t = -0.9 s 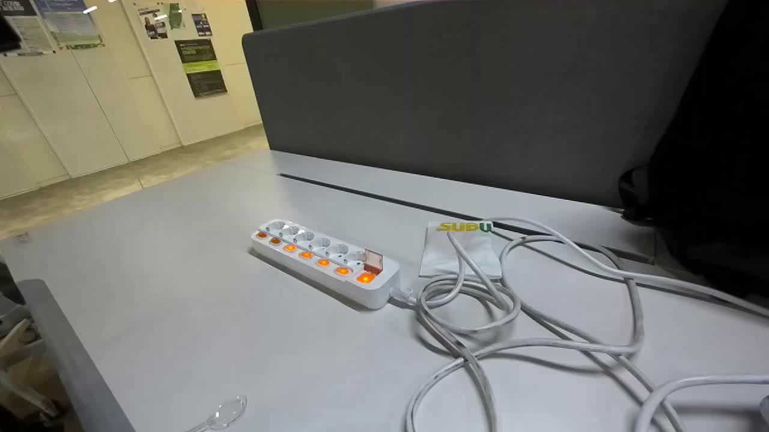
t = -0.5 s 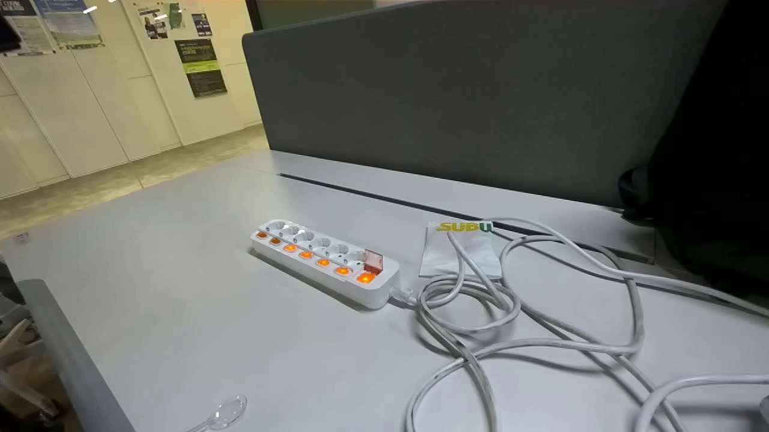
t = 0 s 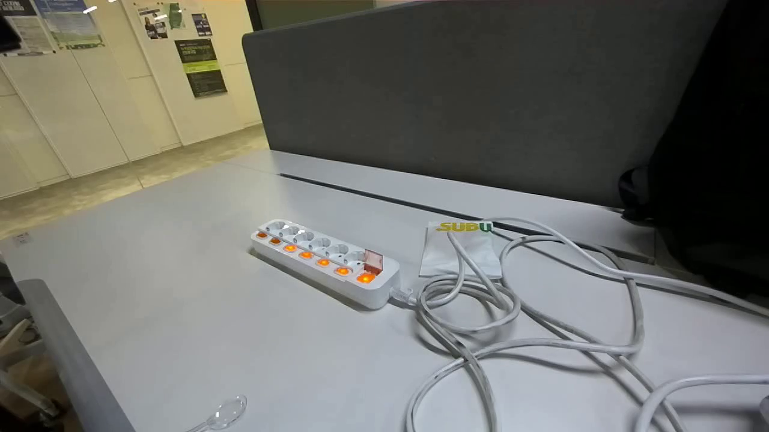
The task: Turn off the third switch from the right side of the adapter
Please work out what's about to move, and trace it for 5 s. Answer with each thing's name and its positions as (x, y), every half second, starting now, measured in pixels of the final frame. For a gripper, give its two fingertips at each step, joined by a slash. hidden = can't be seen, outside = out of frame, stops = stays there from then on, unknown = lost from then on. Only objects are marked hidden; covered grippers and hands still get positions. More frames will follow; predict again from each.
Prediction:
black robot gripper: (5, 50)/(17, 44) (68, 40)/(83, 33) (189, 92)/(201, 86) (254, 146)/(265, 141) (276, 176)/(286, 171) (290, 199)/(300, 194) (295, 213)/(305, 209) (313, 237)/(322, 232) (316, 257)/(324, 253) (316, 261)/(324, 258) (321, 264)/(329, 259)

